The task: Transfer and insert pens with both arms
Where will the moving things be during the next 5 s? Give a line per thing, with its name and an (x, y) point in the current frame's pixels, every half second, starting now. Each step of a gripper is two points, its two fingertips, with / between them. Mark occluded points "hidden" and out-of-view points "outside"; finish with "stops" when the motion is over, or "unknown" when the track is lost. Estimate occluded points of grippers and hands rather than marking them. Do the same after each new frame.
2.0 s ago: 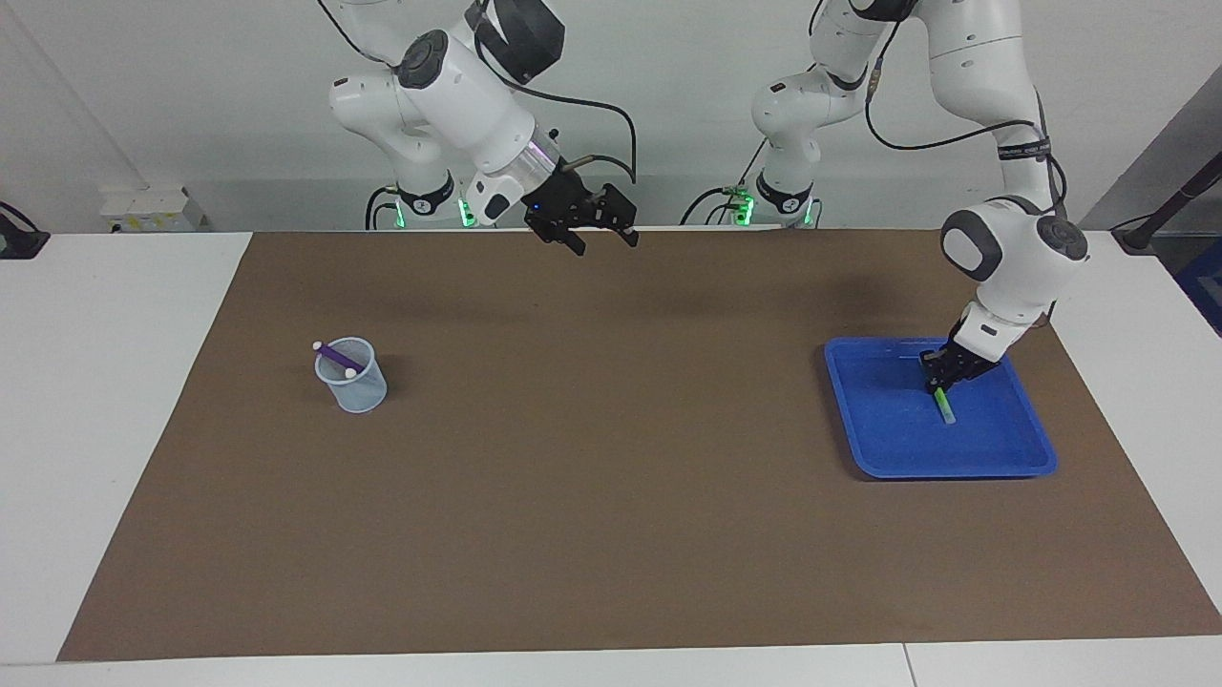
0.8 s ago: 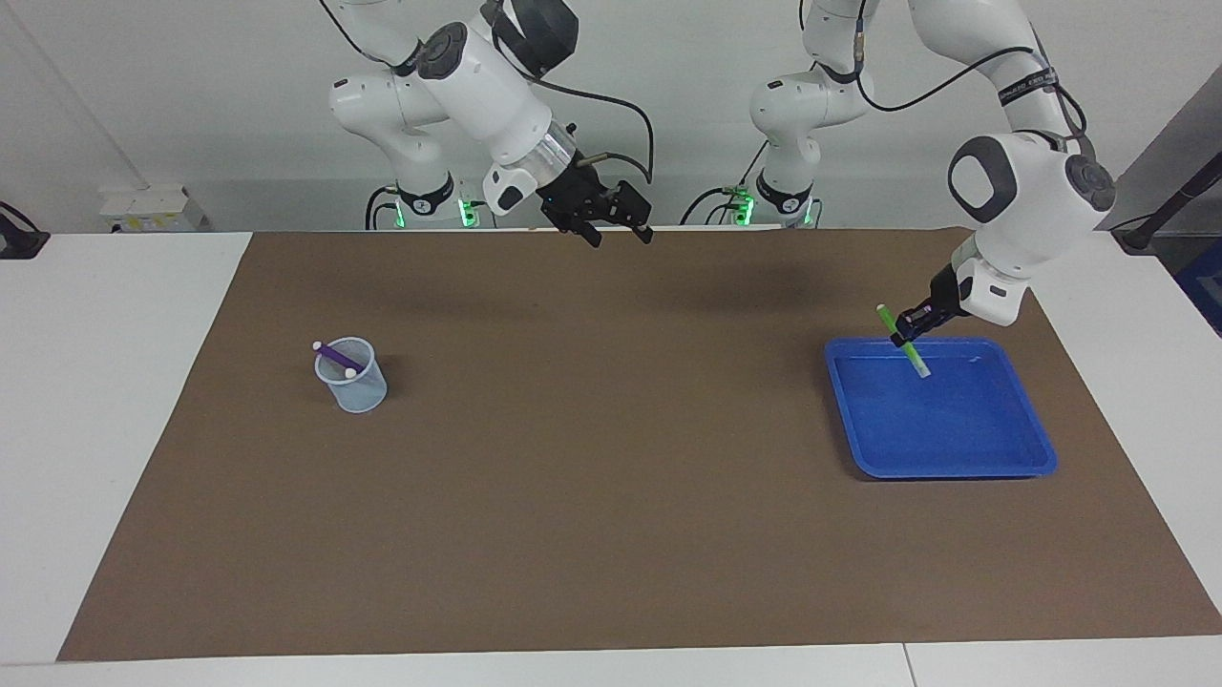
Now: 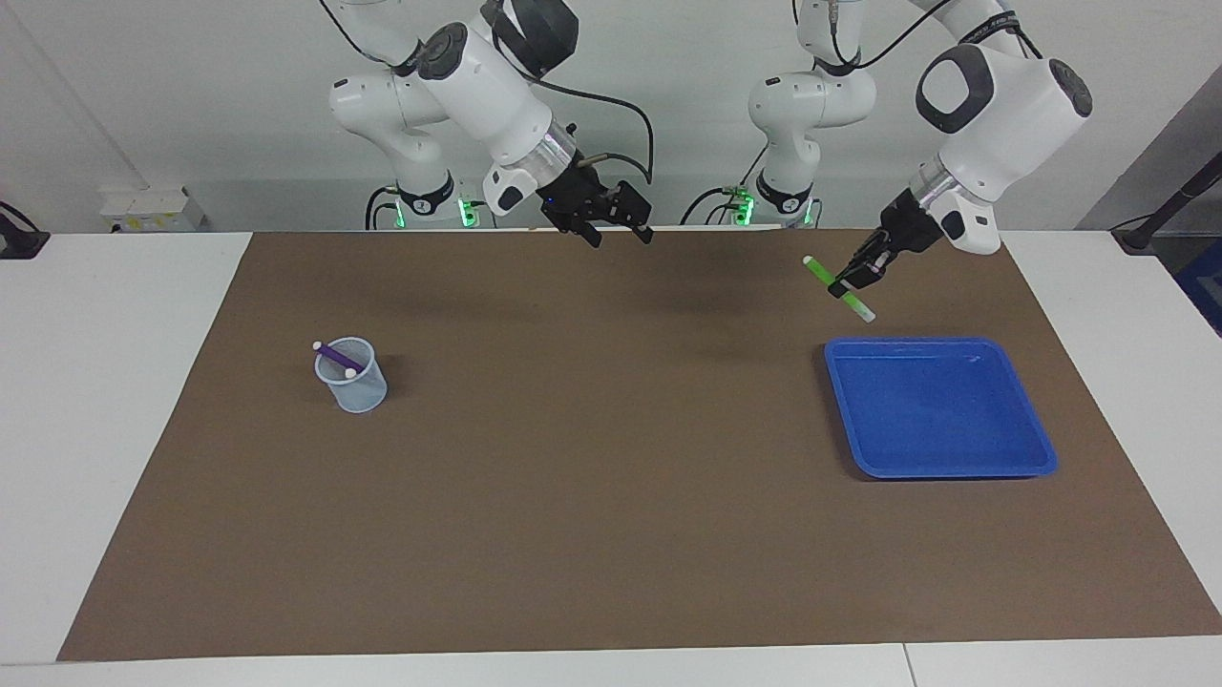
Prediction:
green pen: (838, 288) (807, 257) (778, 242) (757, 238) (748, 235) (745, 233) (745, 232) (743, 231) (739, 232) (723, 237) (645, 248)
robot's left gripper: (838, 295)/(840, 289) (800, 263)/(801, 257) (768, 249)/(767, 243) (749, 245)/(748, 238) (743, 243)/(741, 236) (741, 240)/(739, 233) (741, 238)/(739, 231) (740, 237)/(738, 230) (738, 237)/(736, 230) (741, 240)/(734, 219) (747, 239)/(739, 206)
robot's right gripper: (601, 243)/(649, 239) (601, 243)/(649, 239) (636, 232)/(683, 225) (663, 219)/(708, 209) (700, 210)/(744, 198) (702, 219)/(742, 211) (710, 224)/(737, 218) (717, 223)/(736, 219) (724, 221)/(733, 219) (720, 225)/(728, 223) (642, 251)/(652, 247)

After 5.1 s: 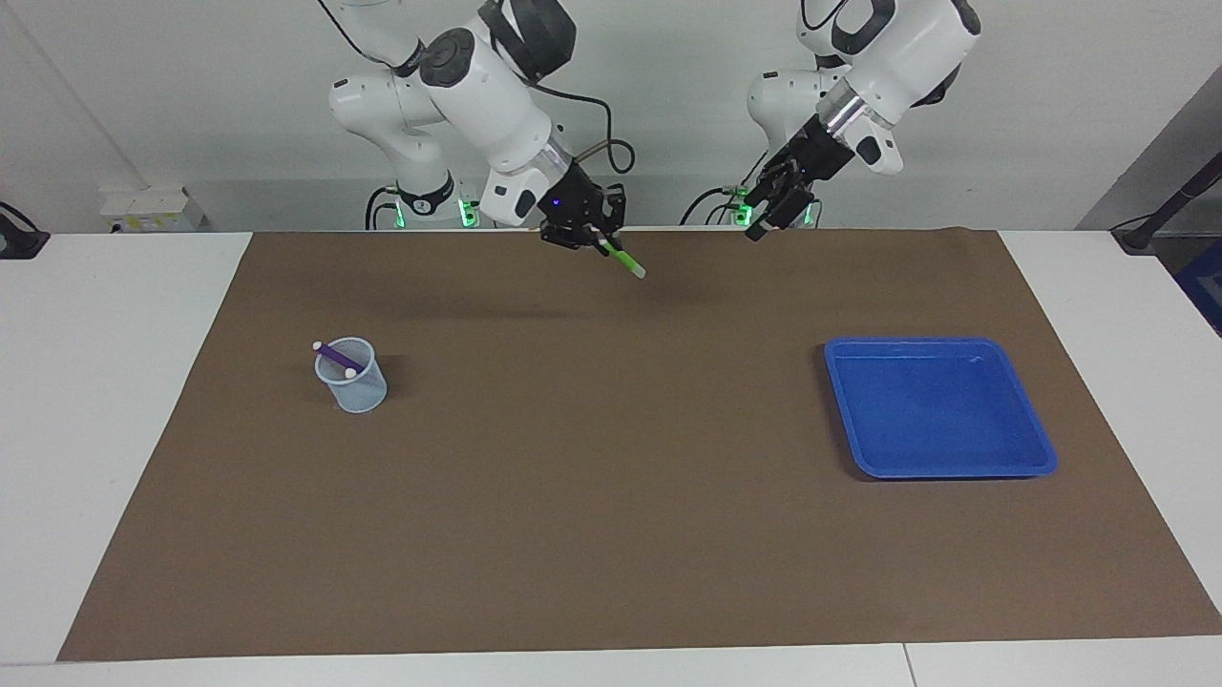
green pen: (617, 252) (492, 260) (422, 289) (366, 329) (346, 349) (351, 352) (359, 368) stops
robot's left gripper: (750, 237)/(747, 206) (804, 237)/(814, 212) (827, 234)/(849, 213) (841, 238)/(868, 218) (866, 231)/(910, 217) (900, 230)/(958, 223) (917, 246)/(978, 240) (935, 220)/(998, 214) (937, 237)/(1000, 229) (951, 255)/(1011, 245) (951, 272)/(1009, 261)
robot's right gripper: (608, 252)/(619, 248) (485, 261)/(495, 254) (392, 299)/(399, 291) (342, 335)/(349, 327) (337, 332)/(344, 324) (338, 332)/(346, 324) (335, 337)/(363, 313) (361, 271)/(416, 237) (345, 240)/(407, 207) (381, 247)/(444, 217) (374, 262)/(438, 235)

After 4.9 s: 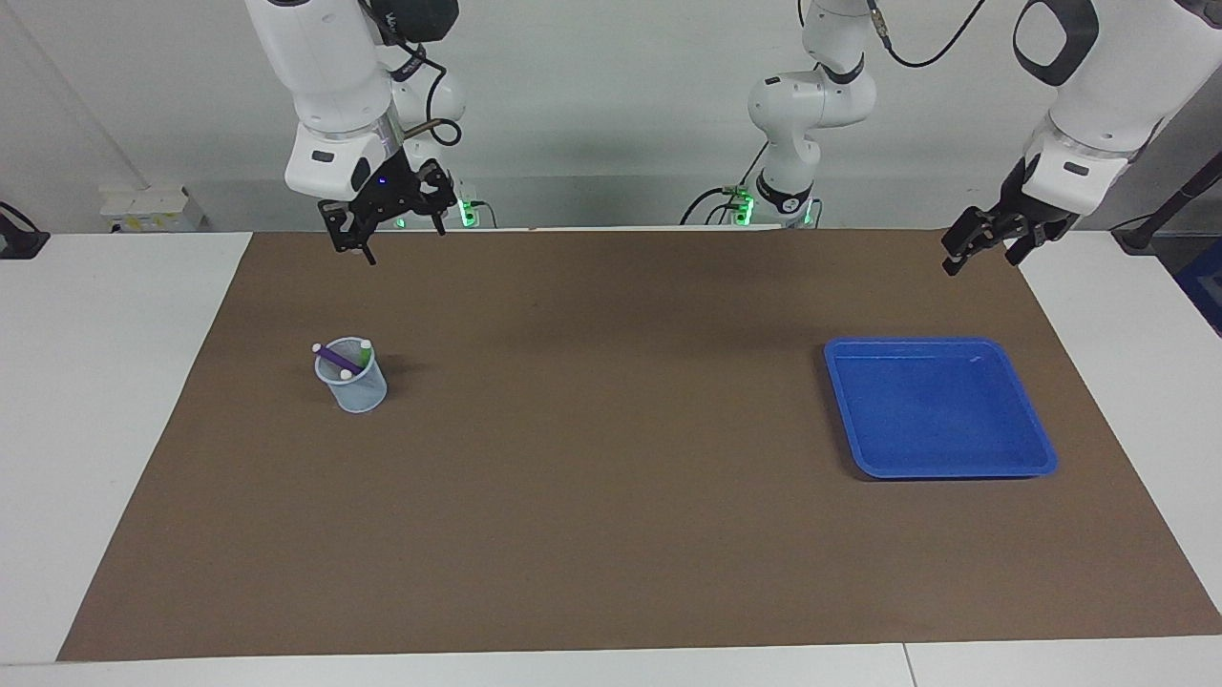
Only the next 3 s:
robot's right gripper: (374, 259)/(438, 232) (369, 271)/(435, 245) (364, 273)/(430, 248) (362, 273)/(428, 248) (365, 273)/(431, 247) (364, 268)/(432, 248) (296, 263)/(368, 252)

